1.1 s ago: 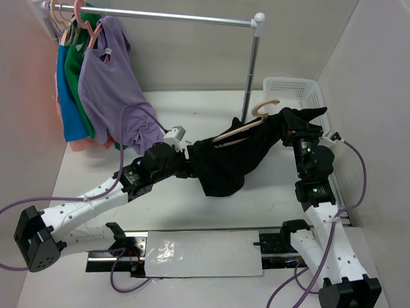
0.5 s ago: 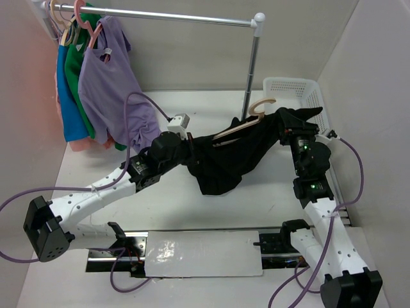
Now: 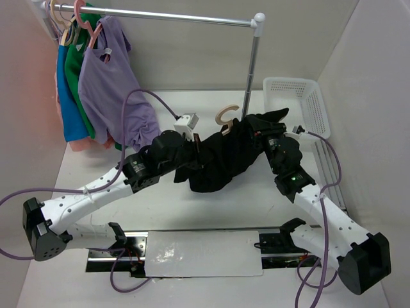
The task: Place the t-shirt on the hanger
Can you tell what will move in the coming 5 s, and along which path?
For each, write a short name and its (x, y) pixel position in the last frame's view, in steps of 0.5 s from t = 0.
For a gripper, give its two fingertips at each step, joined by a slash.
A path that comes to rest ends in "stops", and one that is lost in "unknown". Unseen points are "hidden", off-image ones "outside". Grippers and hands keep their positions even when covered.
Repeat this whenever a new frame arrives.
black t-shirt: (225, 153) (227, 152) (225, 155) (224, 155) (220, 152) (205, 149) (180, 152) (149, 135) (141, 109) (137, 99) (135, 97)
beige hanger: (231, 133) (239, 130) (244, 129) (247, 128) (236, 123) (207, 117) (171, 119) (135, 90) (119, 50) (112, 37) (112, 36)
robot's left gripper: (213, 154)/(213, 154) (211, 150)/(219, 155) (197, 139)/(214, 152) (207, 140)/(217, 153) (215, 151)/(216, 152) (189, 147)/(190, 148) (153, 162)/(154, 162) (127, 135)/(128, 135) (121, 91)/(123, 91) (109, 74)/(110, 74) (110, 74)/(112, 74)
robot's right gripper: (249, 116)/(248, 119) (259, 113)/(258, 116) (263, 114)/(261, 118) (265, 113)/(263, 116) (265, 113)/(263, 117) (245, 115)/(257, 121) (231, 131)/(247, 133) (193, 157)/(209, 153) (209, 140)/(227, 138) (208, 145)/(225, 143) (208, 147)/(224, 146)

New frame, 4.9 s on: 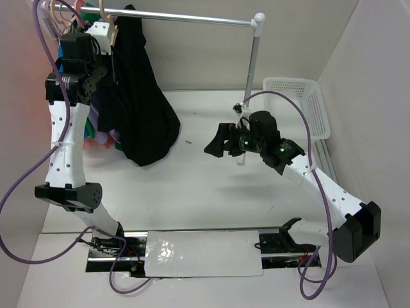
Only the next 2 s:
black t-shirt: (136, 96) (133, 97) (130, 96) (126, 95) (124, 95)
beige hanger: (113, 35) (109, 39) (95, 41) (89, 42) (95, 43)
robot's left gripper: (112, 73)/(113, 73) (108, 76)/(109, 76) (95, 75)/(96, 75) (87, 76)/(91, 76) (73, 83)/(100, 78)
robot's right gripper: (205, 149)/(221, 147) (214, 143)/(229, 143) (215, 143)/(231, 143) (217, 143)/(232, 144) (227, 140)/(246, 143)

